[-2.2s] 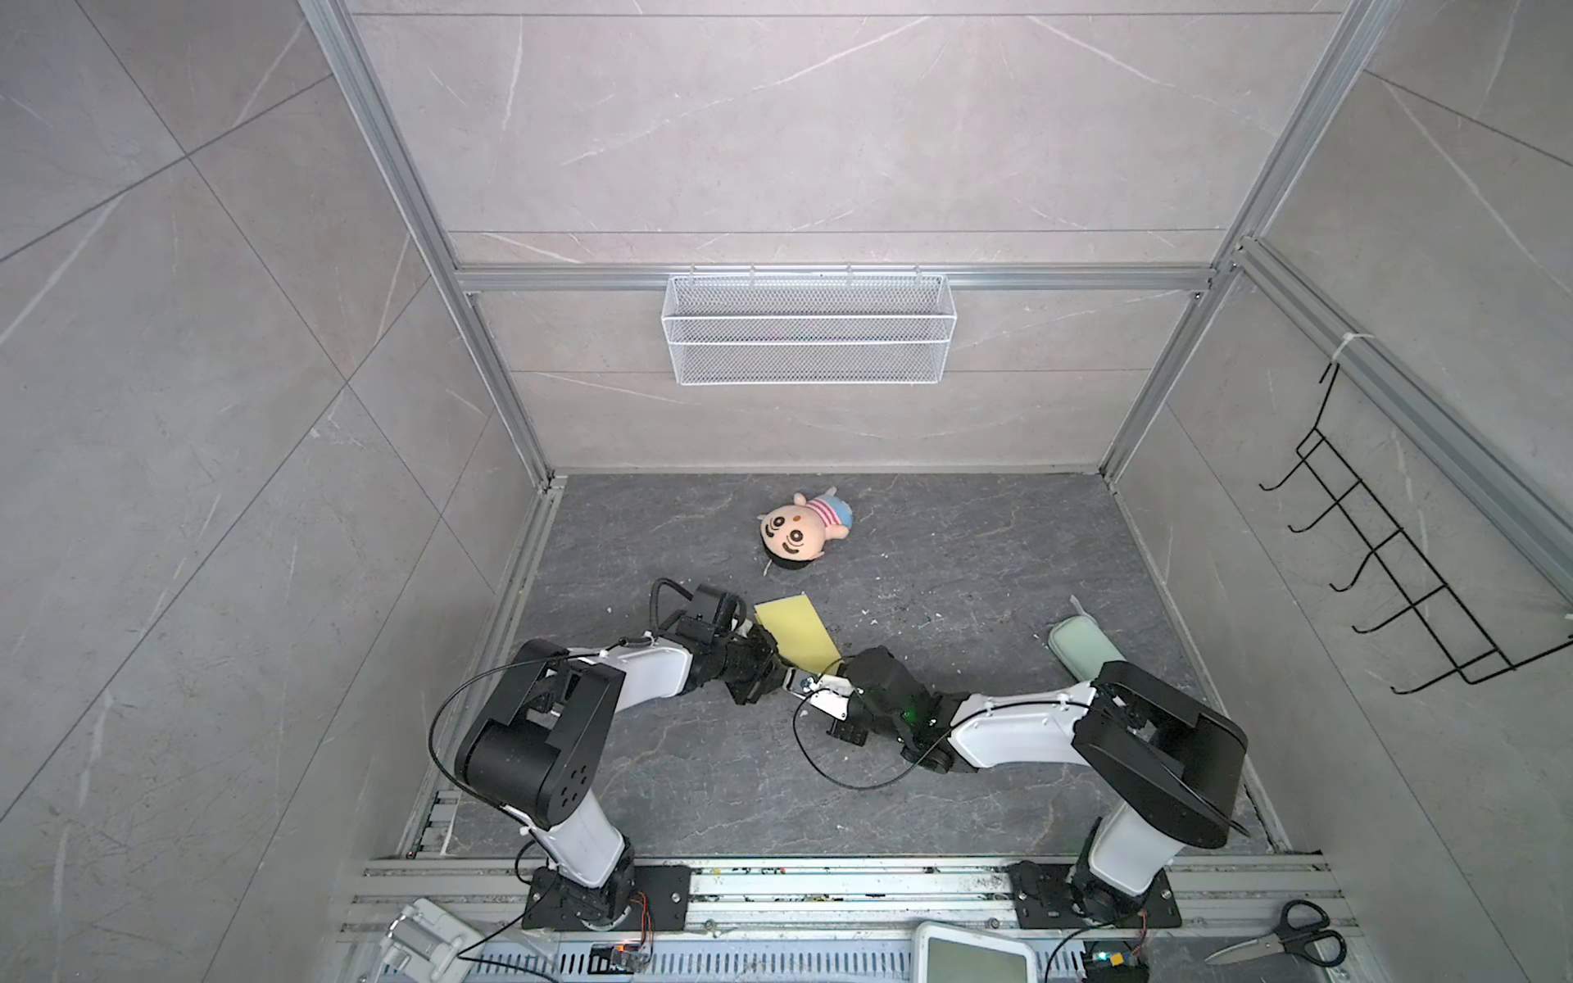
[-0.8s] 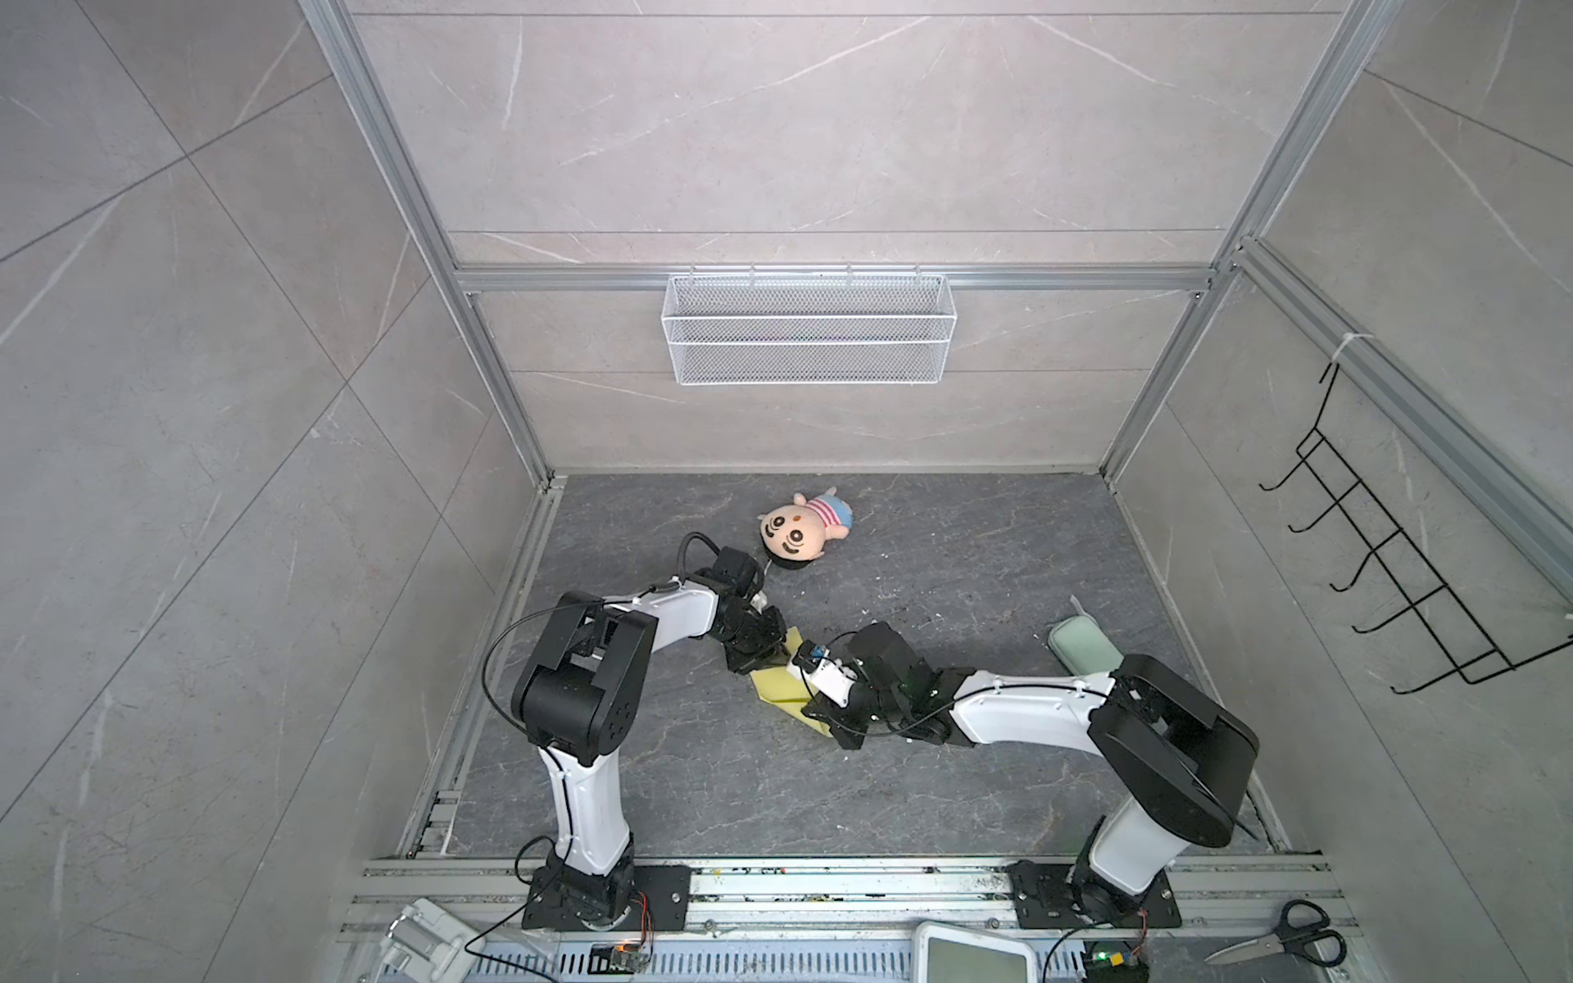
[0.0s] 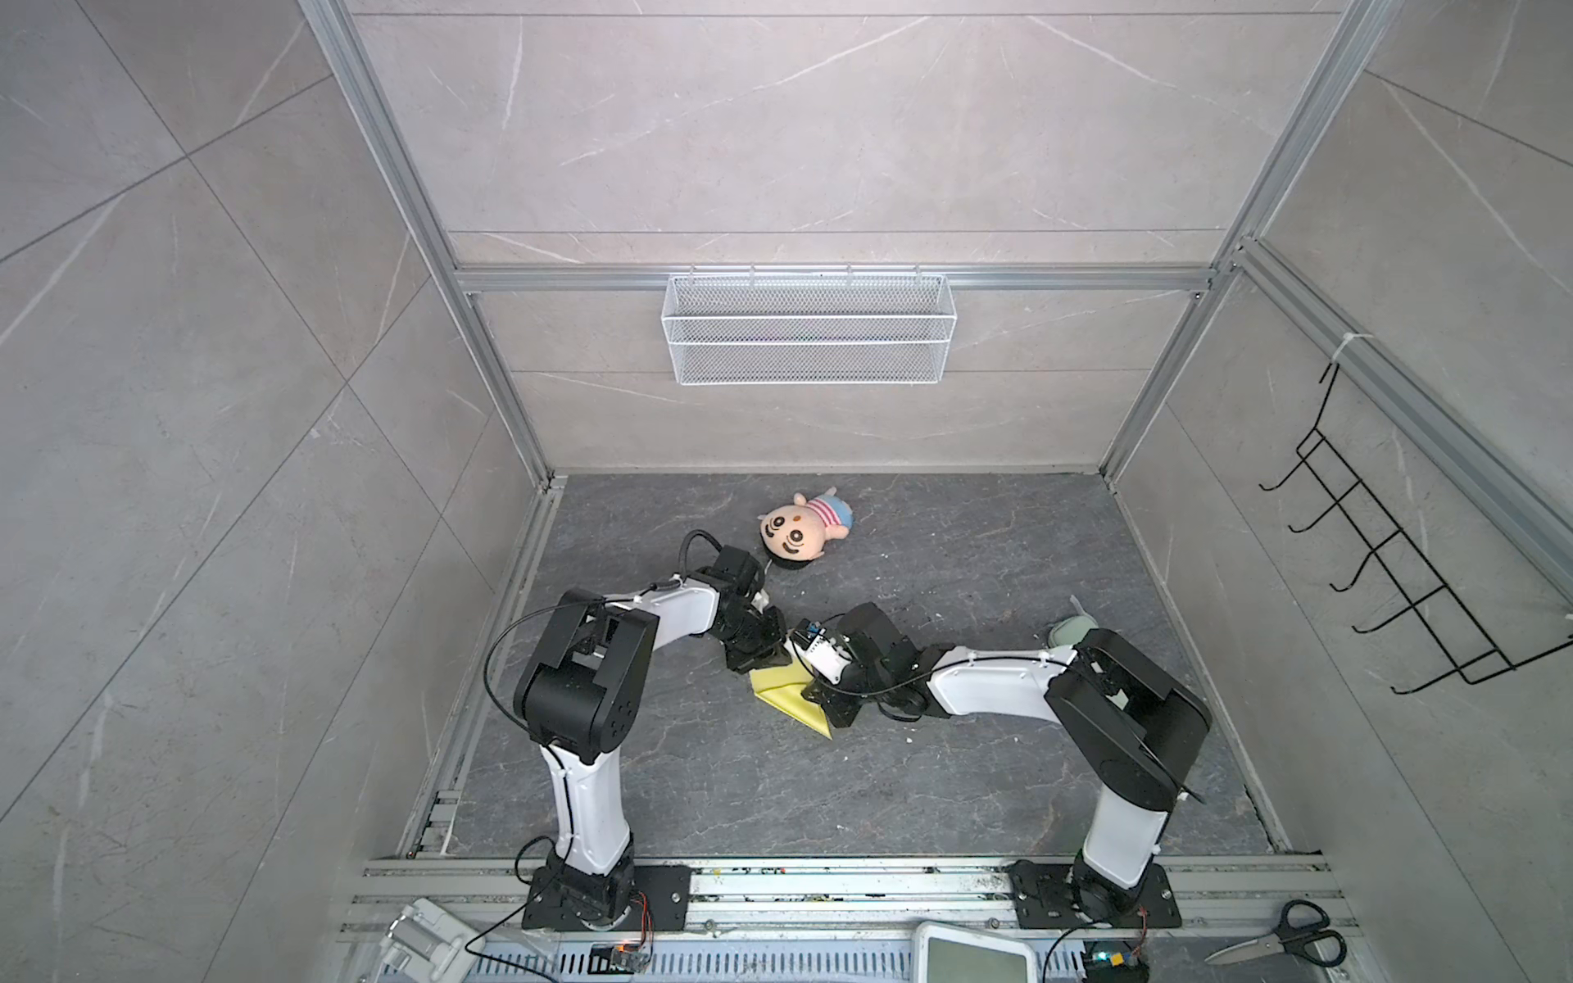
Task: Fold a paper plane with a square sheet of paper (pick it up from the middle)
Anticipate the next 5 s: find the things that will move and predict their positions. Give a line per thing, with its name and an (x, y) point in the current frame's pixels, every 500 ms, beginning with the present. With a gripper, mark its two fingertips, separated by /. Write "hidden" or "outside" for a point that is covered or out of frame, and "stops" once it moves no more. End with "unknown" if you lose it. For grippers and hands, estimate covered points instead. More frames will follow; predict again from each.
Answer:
robot's left gripper: (790, 663)/(792, 662) (790, 663)/(791, 662) (790, 663)/(791, 662) (790, 663)/(791, 662) (764, 654)/(774, 646) (761, 672)/(768, 664) (787, 684)/(790, 682) stops

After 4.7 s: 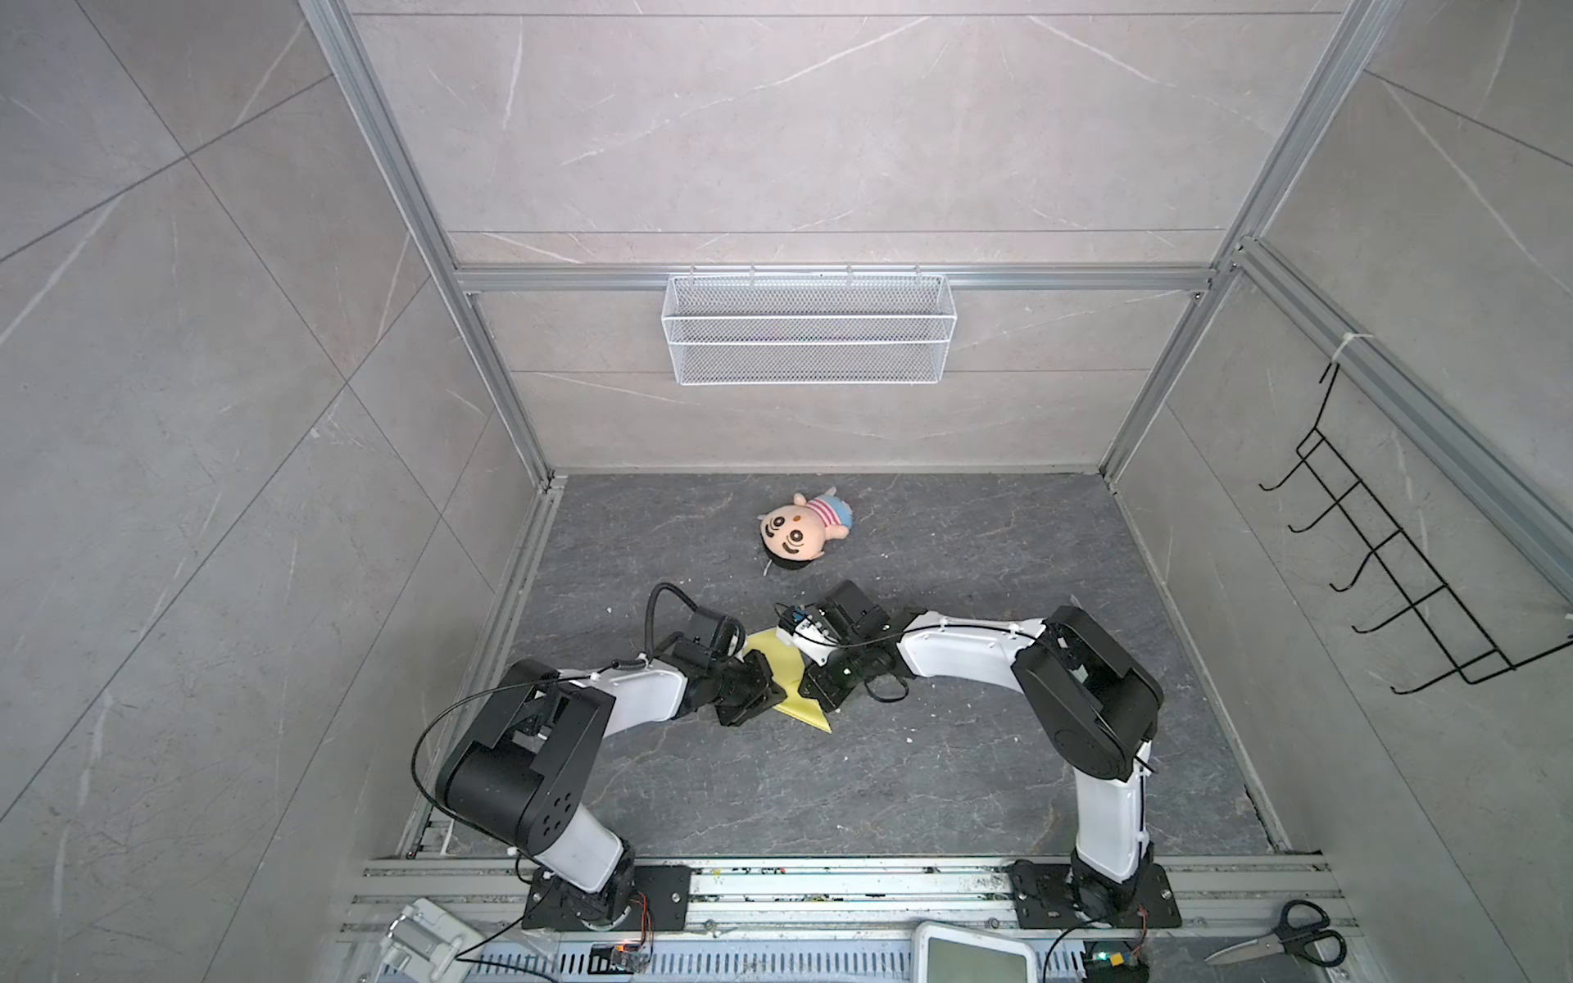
robot's left gripper: (784, 698)/(786, 696) (772, 675)/(775, 672) (768, 671)/(769, 671) (768, 671)/(769, 671) (768, 671)/(768, 671) (775, 668)/(780, 664) (791, 689)/(793, 687) (787, 702)/(789, 700) stops
robot's right gripper: (802, 693)/(802, 692) (801, 692)/(801, 691) (801, 692)/(802, 691) (802, 691)/(802, 690) (803, 688)/(804, 687) (803, 688)/(804, 687) (803, 688)/(804, 687) (803, 688)/(804, 687) (803, 689)/(805, 687) (808, 663)/(823, 656) (802, 703)/(807, 702)

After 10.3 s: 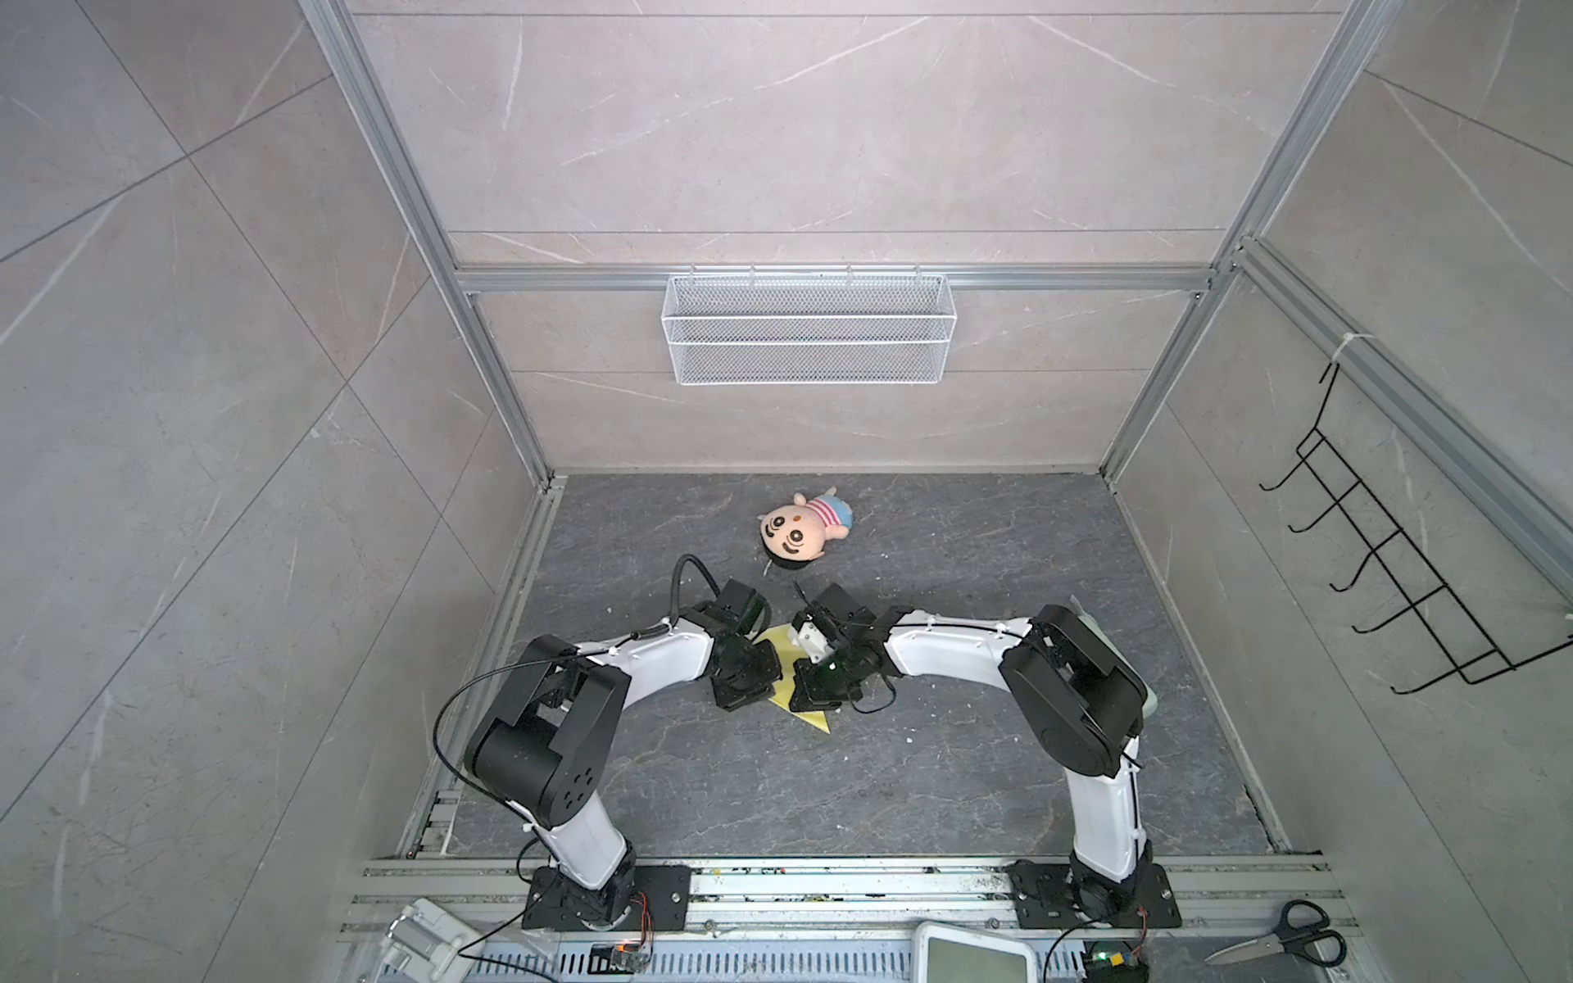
robot's left gripper: (770, 693)/(770, 693) (770, 693)/(770, 693) (770, 693)/(770, 693) (770, 693)/(771, 693) (763, 693)/(768, 691) (738, 669)/(744, 667) (783, 679)/(786, 678) (780, 694)/(783, 693) stops
robot's right gripper: (793, 708)/(794, 708) (811, 722)/(813, 721) (839, 734)/(841, 734) (809, 720)/(811, 720) (816, 723)/(819, 722) (825, 717)/(827, 716) (816, 701)/(820, 700) (814, 707)/(818, 707) (808, 704)/(813, 704) (794, 707)/(799, 706) (792, 707)/(797, 707)

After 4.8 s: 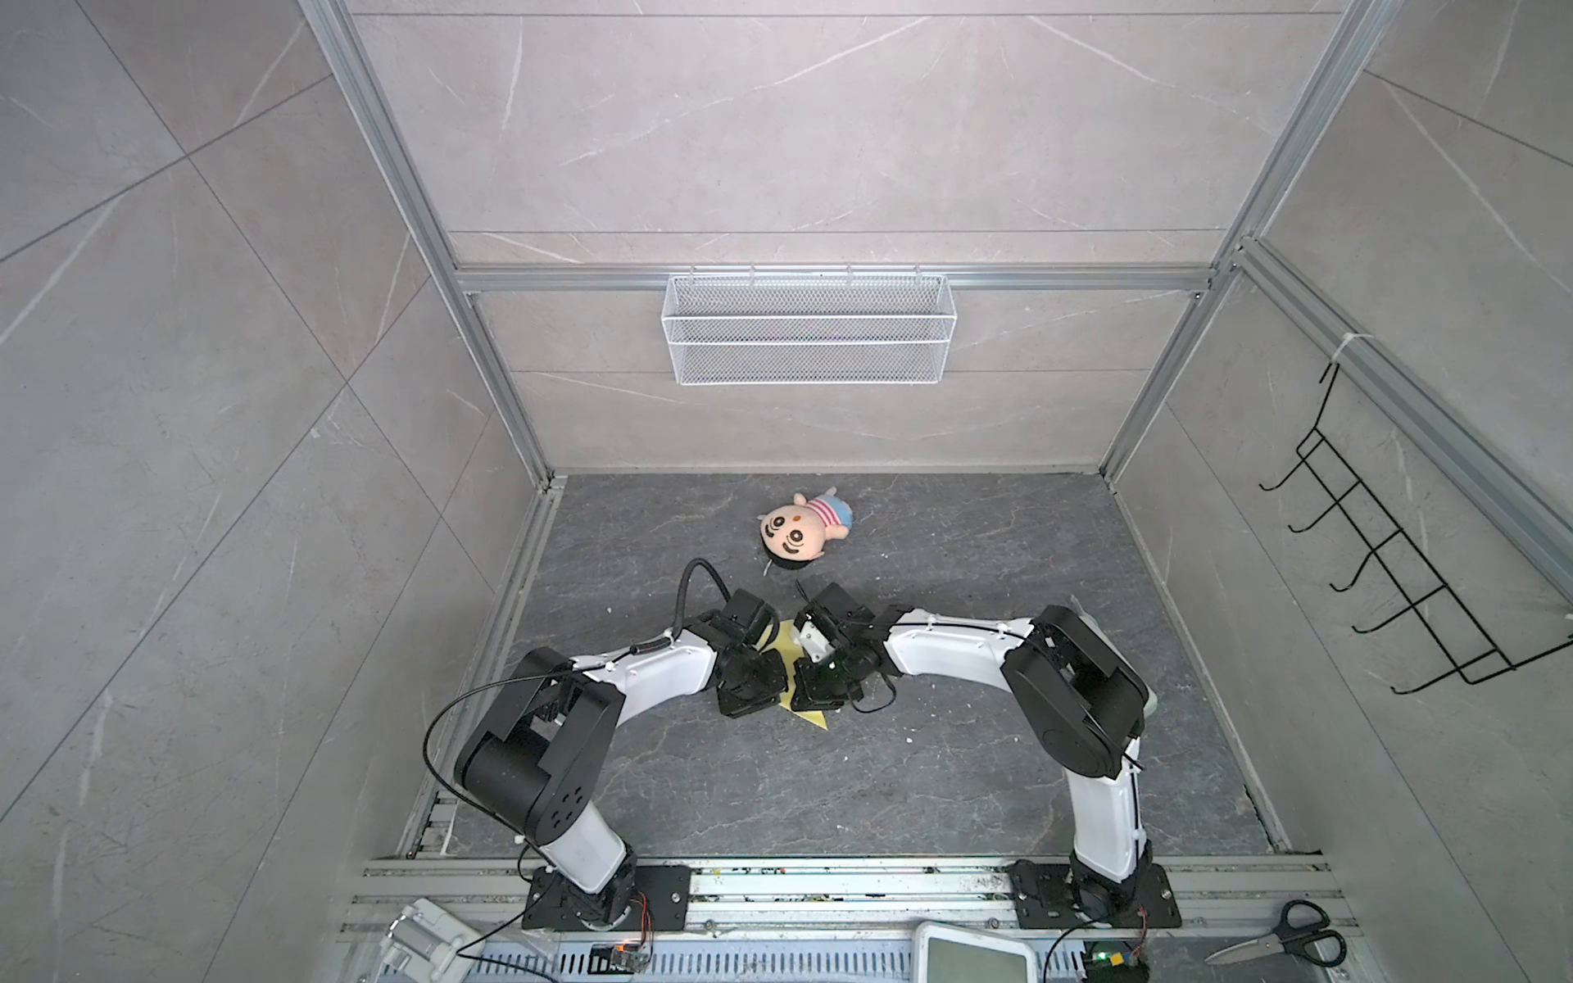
robot's left gripper: (777, 701)/(778, 700) (774, 697)/(775, 696) (771, 698)/(771, 698) (771, 698)/(771, 697) (758, 664)/(778, 652) (734, 702)/(760, 679) (741, 700)/(771, 670) (757, 690)/(781, 666) (765, 680)/(780, 665) (772, 671)/(780, 663) (780, 658)/(780, 658)
robot's right gripper: (792, 708)/(797, 707) (792, 708)/(797, 707) (803, 717)/(808, 716) (829, 733)/(835, 732) (818, 672)/(847, 661) (788, 686)/(803, 674) (792, 664)/(793, 664) (802, 667)/(806, 666) (805, 667)/(808, 666) (804, 667)/(809, 666) (826, 641)/(852, 629)

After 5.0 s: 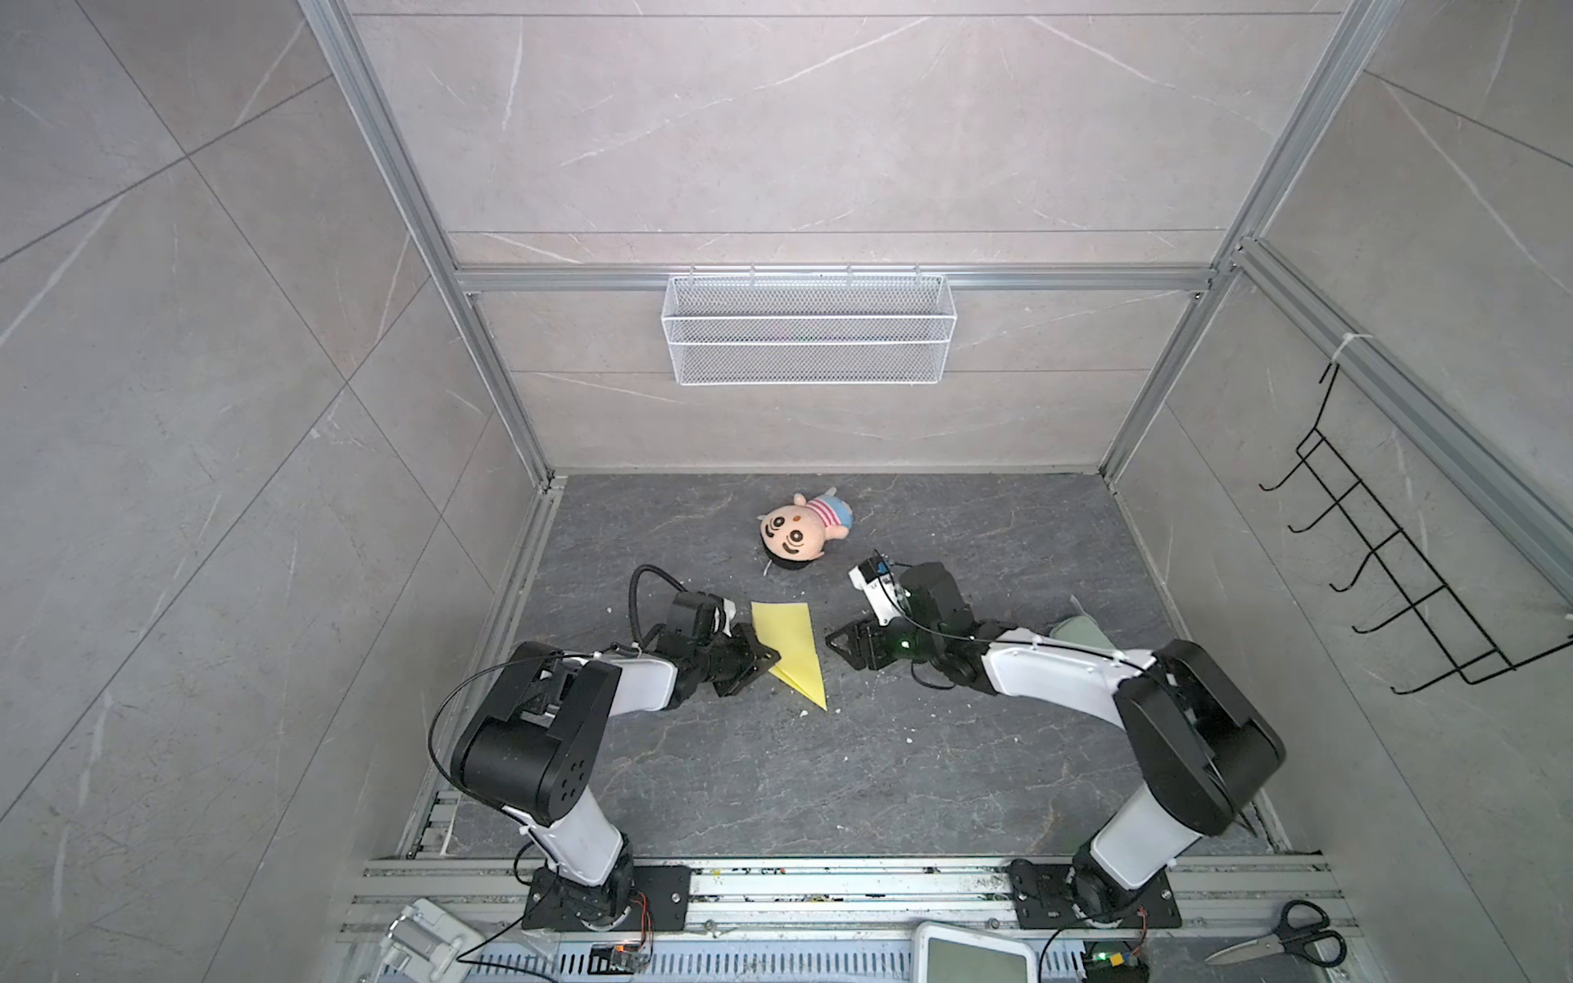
robot's left gripper: (780, 658)/(780, 658) (810, 642)/(810, 641) (801, 654)/(802, 653) (800, 655)/(803, 651) (777, 658)/(790, 640) (731, 664)/(750, 638) (757, 675)/(765, 666) (773, 671)/(776, 668) (772, 682)/(774, 680) (771, 683)/(773, 681) (791, 646)/(794, 644)
robot's right gripper: (826, 641)/(852, 629) (834, 673)/(852, 653) (820, 685)/(833, 667) (819, 685)/(827, 674) (820, 675)/(821, 673) stops

